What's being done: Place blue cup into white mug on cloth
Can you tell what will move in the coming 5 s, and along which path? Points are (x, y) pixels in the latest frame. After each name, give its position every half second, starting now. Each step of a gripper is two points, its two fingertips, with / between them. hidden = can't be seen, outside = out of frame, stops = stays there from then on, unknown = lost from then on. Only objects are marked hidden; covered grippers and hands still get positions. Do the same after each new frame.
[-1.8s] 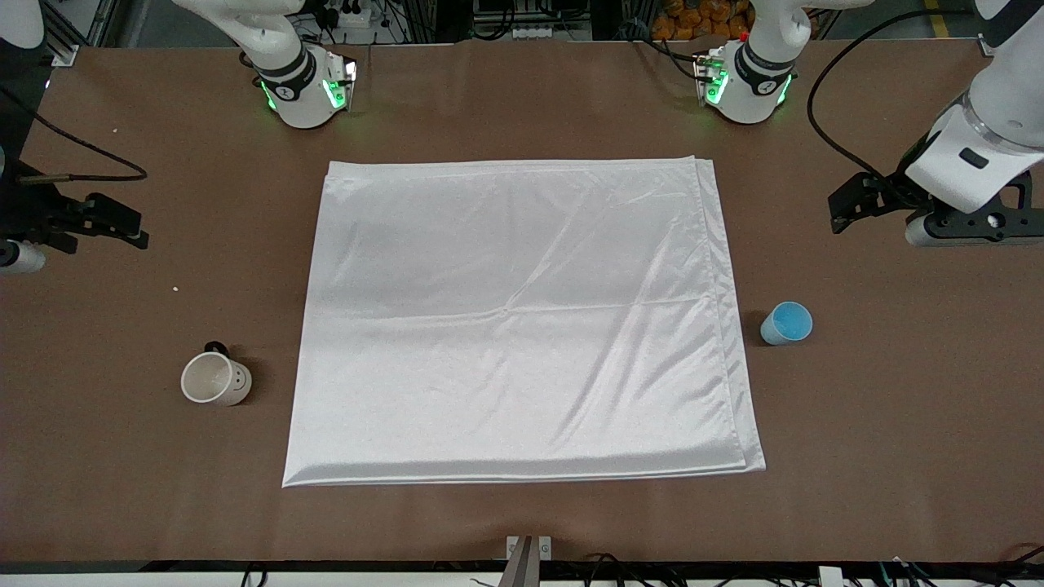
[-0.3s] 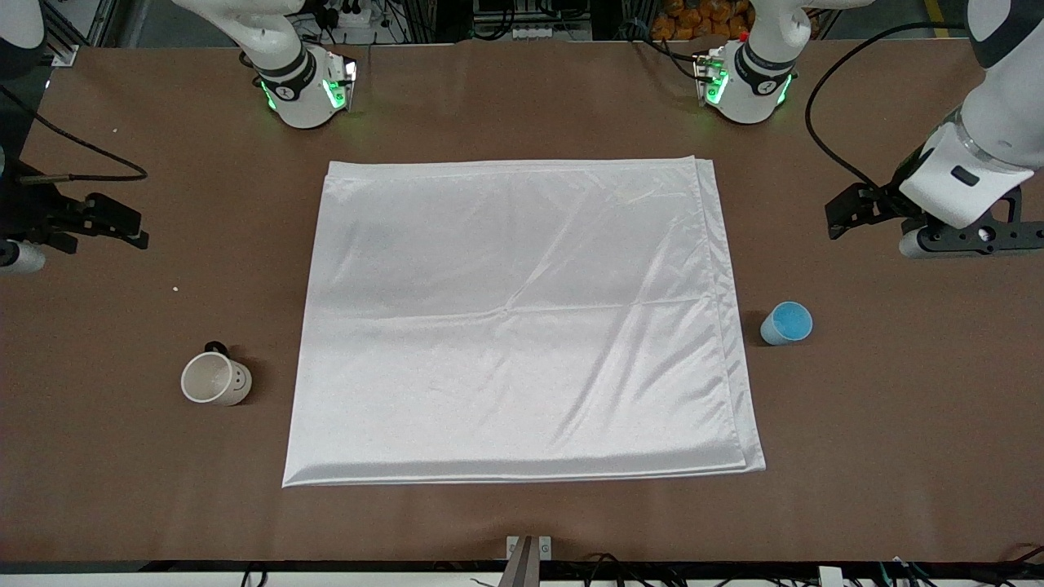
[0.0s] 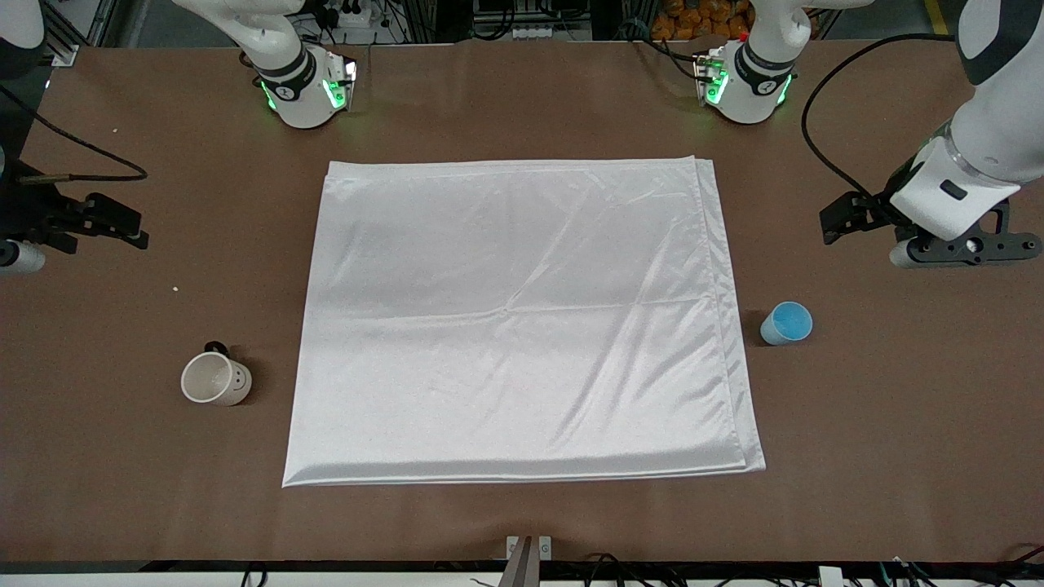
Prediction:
robot's left gripper: (828, 240)/(894, 237) (811, 252)/(874, 250) (793, 269)/(851, 267) (775, 291)/(830, 290) (762, 301)/(814, 301) (750, 305)/(799, 305) (743, 310)/(791, 311) (743, 316)/(789, 317) (752, 322)/(798, 322) (749, 322)/(793, 322) (759, 323)/(777, 323)
robot's right gripper: (79, 247)/(144, 243) (79, 247)/(144, 243) (79, 247)/(145, 243) (80, 247)/(145, 243) (129, 264)/(190, 256) (155, 289)/(209, 284) (174, 306)/(223, 305) (168, 330)/(213, 326) (187, 343)/(230, 339) (201, 352)/(237, 348) (212, 357)/(221, 355)

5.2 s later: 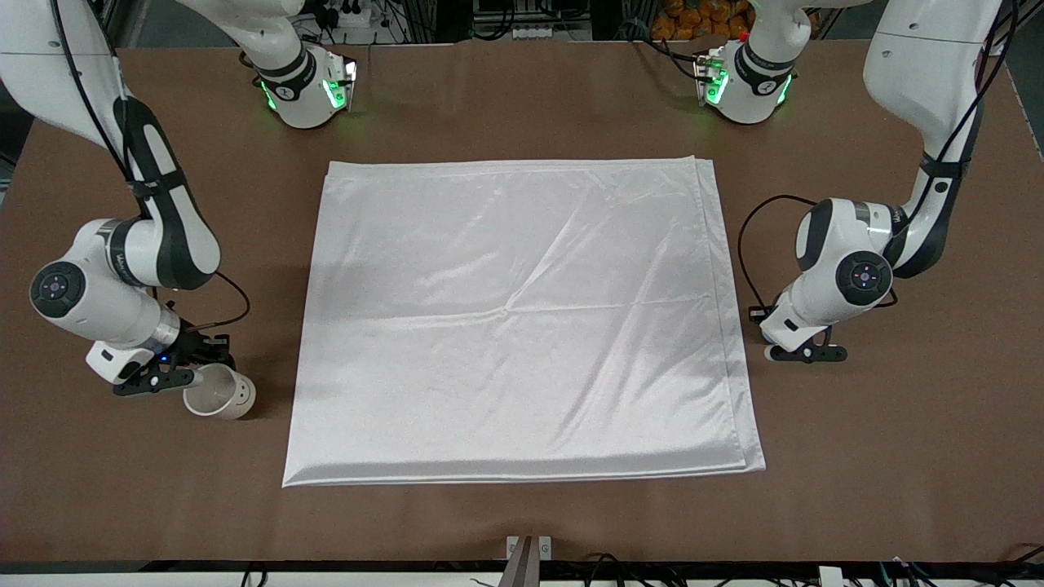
white mug: (219, 390) (261, 385) (380, 351) (485, 318) (543, 307) (550, 311) (557, 315) stops
blue cup: hidden hidden hidden hidden (807, 333) (819, 316) (831, 300) hidden hidden (729, 249) (655, 252)
robot's left gripper: (766, 323)/(770, 323) (767, 324)/(769, 324) (768, 324)/(770, 324) (773, 329)/(775, 329) (791, 326)/(793, 326) (813, 306)/(815, 306) (817, 287)/(820, 287) (814, 269)/(817, 269) (781, 251)/(784, 252) (711, 240)/(713, 241) (623, 244)/(625, 245)
robot's right gripper: (213, 363)/(222, 361) (255, 355)/(265, 353) (375, 320)/(385, 319) (475, 288)/(484, 286) (527, 278)/(535, 276) (543, 289)/(551, 286) (537, 294)/(572, 285) (494, 283)/(546, 273) (352, 265)/(414, 259) (179, 256)/(245, 249) (129, 260)/(193, 259)

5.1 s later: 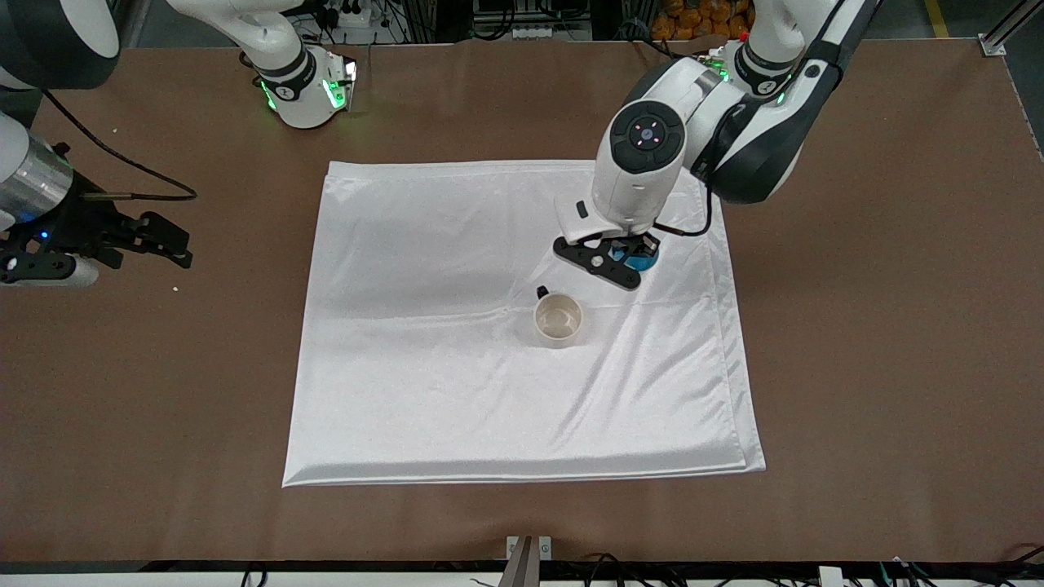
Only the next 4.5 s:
blue cup: (636, 253) (594, 277) (577, 296) (566, 309) (561, 314) stops
robot's left gripper: (609, 248)/(612, 249) (571, 272)/(573, 273) (554, 291)/(556, 292) (544, 304)/(545, 305) (544, 305)/(546, 306) (538, 297)/(570, 318) (584, 249)/(641, 270) (681, 181)/(749, 194) (740, 171)/(806, 177) (764, 187)/(829, 189)

